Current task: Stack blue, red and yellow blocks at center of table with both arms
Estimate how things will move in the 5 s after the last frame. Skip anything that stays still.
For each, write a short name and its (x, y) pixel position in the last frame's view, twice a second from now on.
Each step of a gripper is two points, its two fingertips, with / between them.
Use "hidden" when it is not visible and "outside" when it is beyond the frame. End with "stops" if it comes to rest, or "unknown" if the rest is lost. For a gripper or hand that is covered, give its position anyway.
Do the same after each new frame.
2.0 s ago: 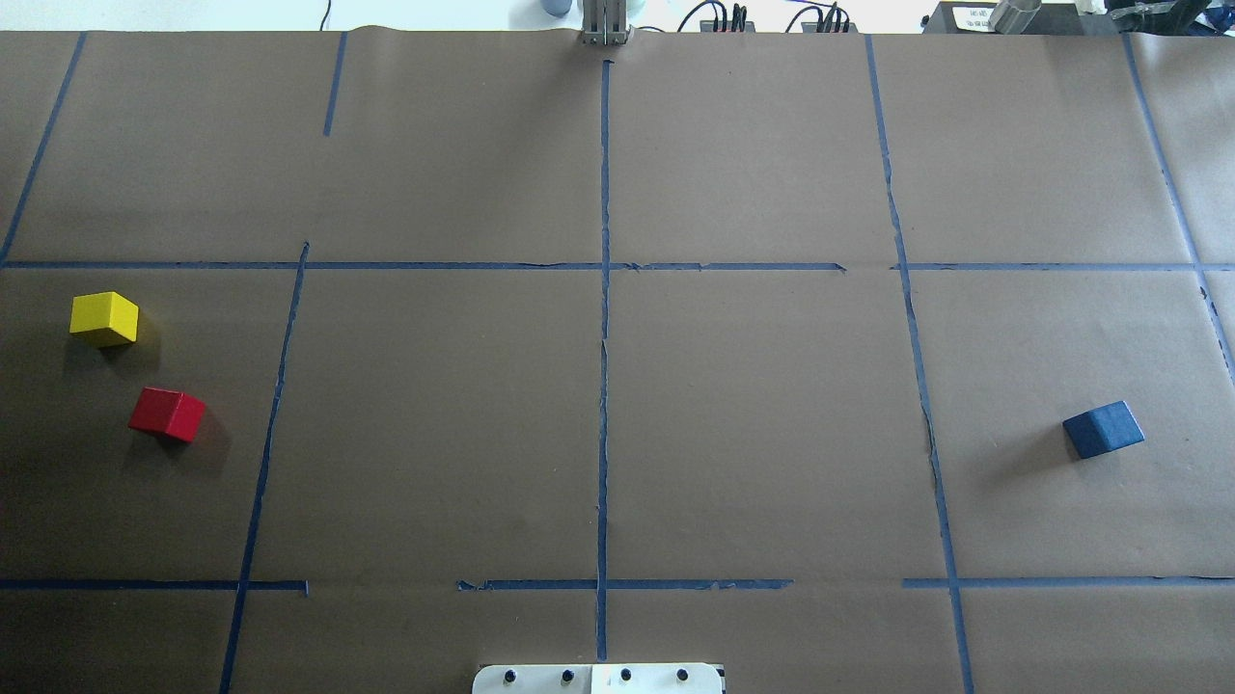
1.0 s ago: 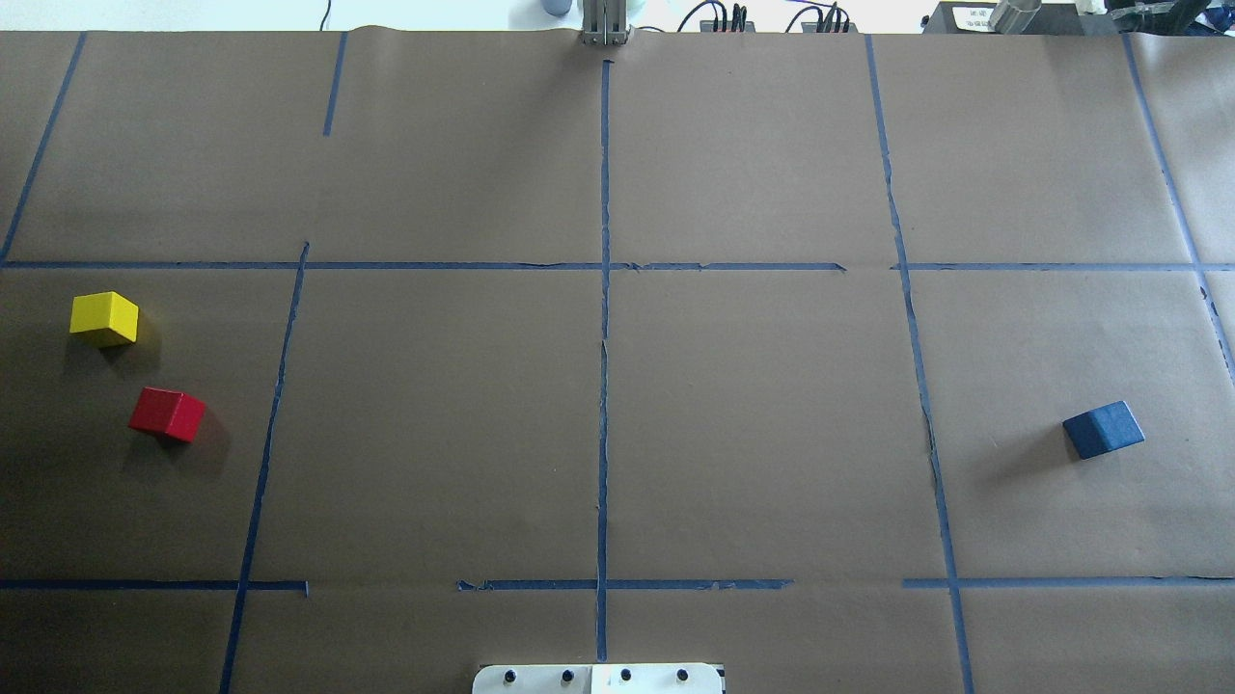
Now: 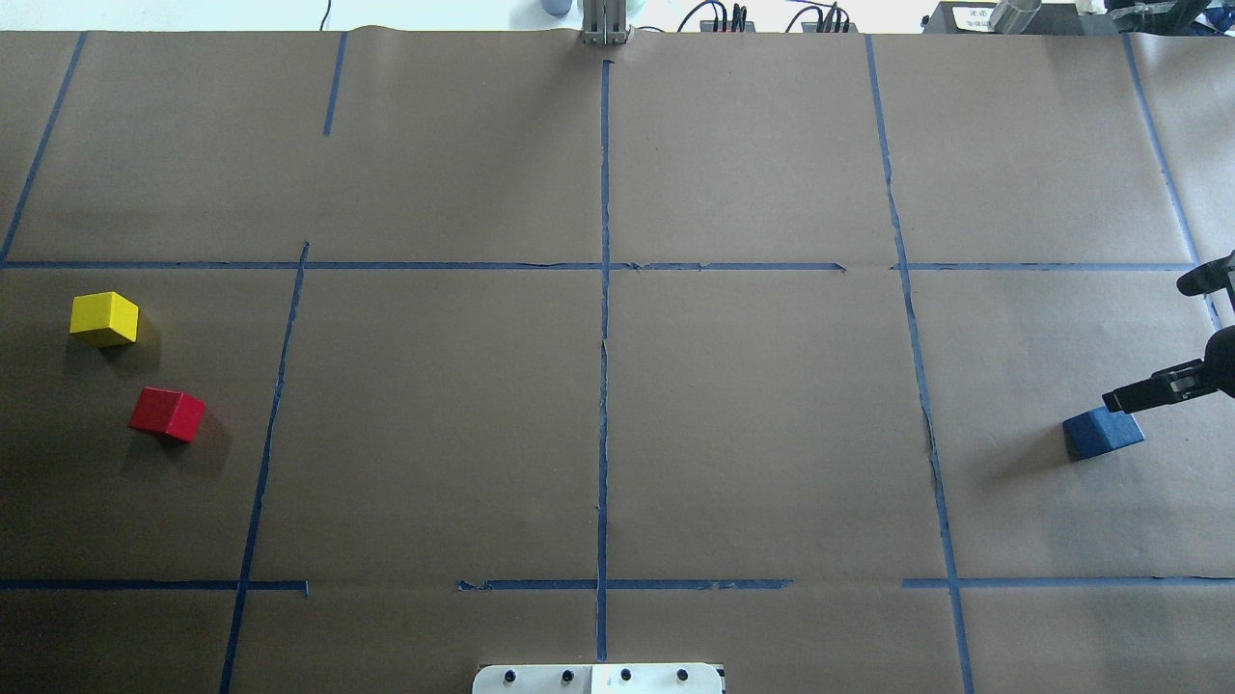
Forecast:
blue block: (1102, 430) (1102, 430) (1101, 426) (1045, 396) (870, 362) (650, 334) (591, 343) (592, 353) stops
robot's right gripper: (1102, 404)/(1163, 384) (1084, 435)/(1144, 415) (1078, 442)/(1130, 424) (1035, 410)/(1070, 401) (822, 359)/(862, 357) (627, 334)/(669, 338) (570, 342)/(611, 347) (563, 348)/(620, 354) (557, 298)/(630, 307) (661, 217)/(734, 223) (887, 175)/(955, 168)

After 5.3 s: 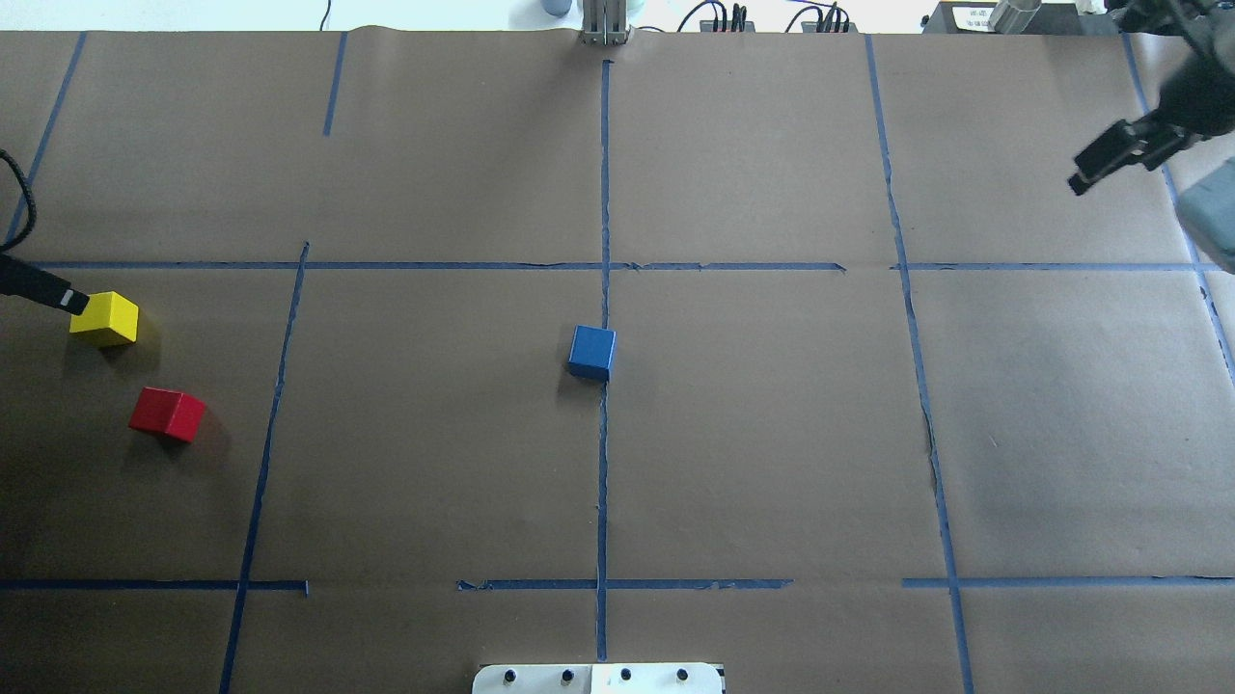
red block: (166, 414) (166, 414) (166, 414) (166, 414) (166, 414) (167, 413) (196, 395) (300, 361) (438, 352) (546, 354) (591, 356)
robot's left gripper: (20, 284)/(84, 307) (92, 347)/(160, 367) (109, 377)/(180, 396) (118, 383)/(187, 401) (133, 391)/(199, 409) (150, 401)/(194, 413) (175, 388)/(214, 399) (285, 341)/(327, 349) (432, 338)/(477, 343) (548, 340)/(592, 345) (577, 344)/(621, 350)
robot's right gripper: (1077, 197)/(1141, 175) outside outside outside outside outside outside outside outside stops

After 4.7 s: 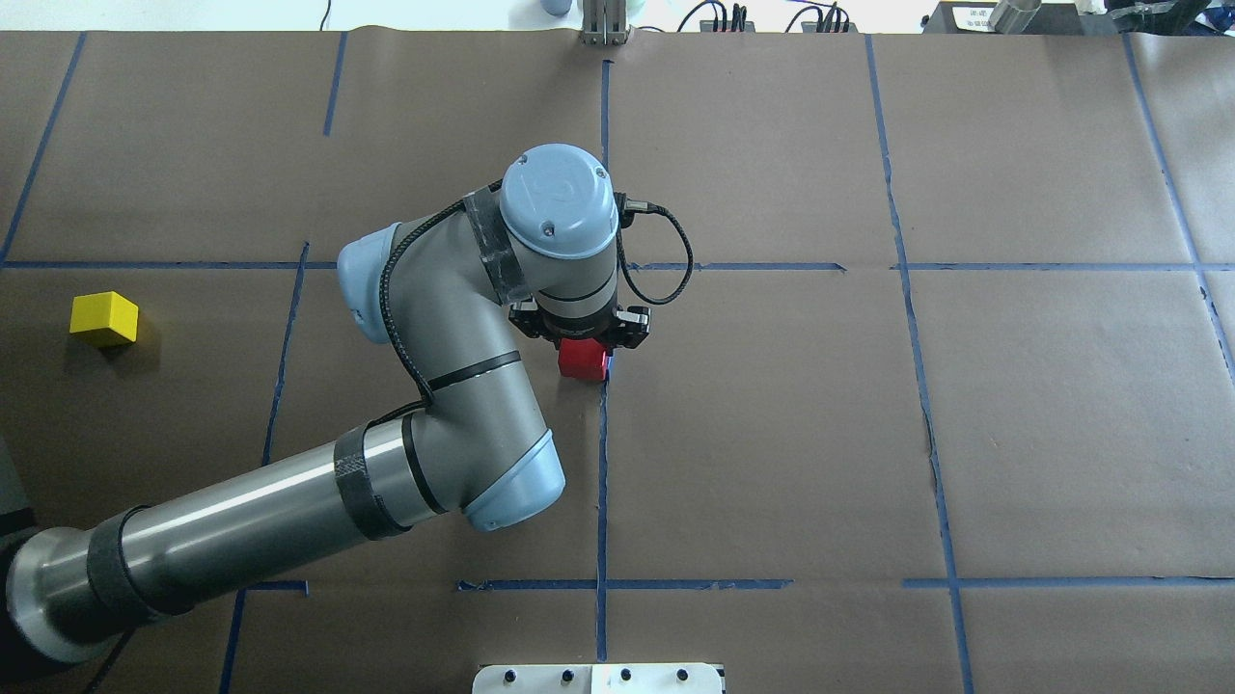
robot's left gripper: (564, 344)/(608, 349) (578, 344)/(621, 350) (575, 341)/(618, 347) (572, 332)/(615, 338) (569, 330)/(612, 335) (565, 329)/(617, 335) (542, 303)/(616, 313) (358, 241)/(426, 264) (104, 234)/(174, 255) outside/(73, 290) (28, 310)/(102, 302)

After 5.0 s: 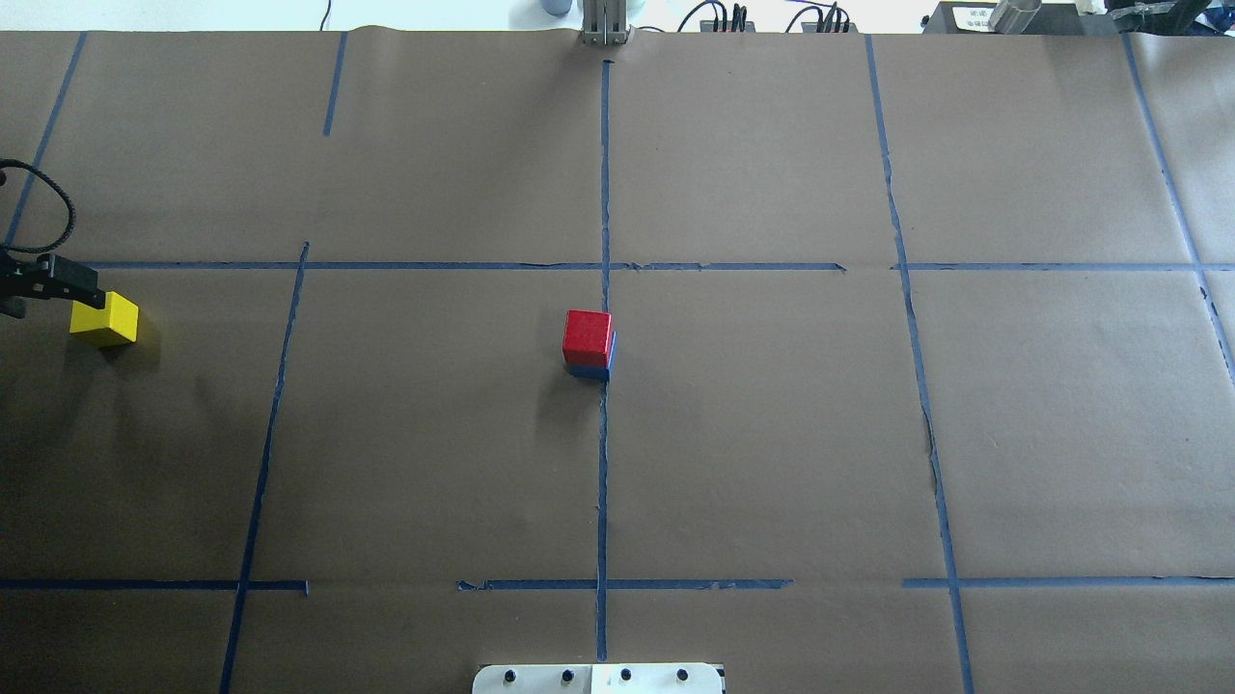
yellow block: (104, 318) (104, 318) (104, 318) (162, 280) (220, 243) (411, 260) (560, 310) (592, 318) stops
robot's left gripper: (28, 310)/(102, 302) (52, 321)/(124, 314) (76, 331)/(140, 328) (109, 320)/(150, 318) (211, 259)/(253, 260) (402, 266)/(445, 272) (535, 311)/(581, 317) (572, 324)/(617, 329) (567, 326)/(612, 332) (568, 323)/(620, 329) (551, 306)/(628, 314)

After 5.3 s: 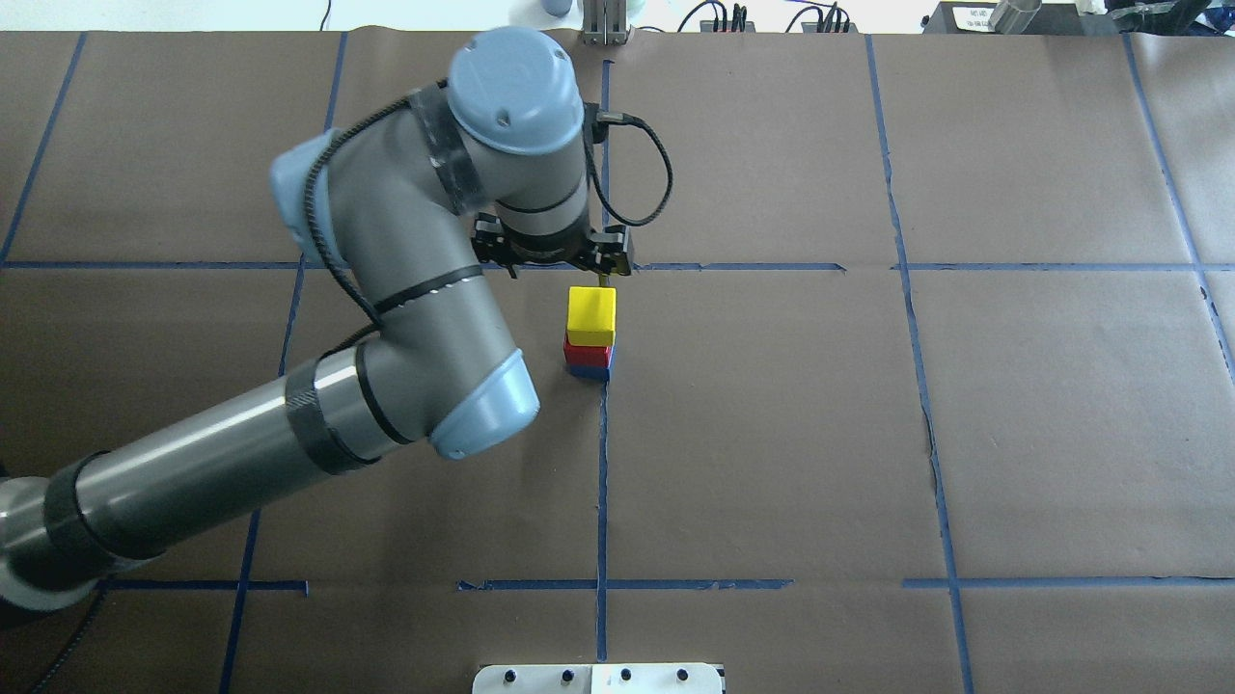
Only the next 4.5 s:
robot's left gripper: (522, 276)/(601, 284) (311, 219)/(388, 241) outside/(48, 221) outside outside stops

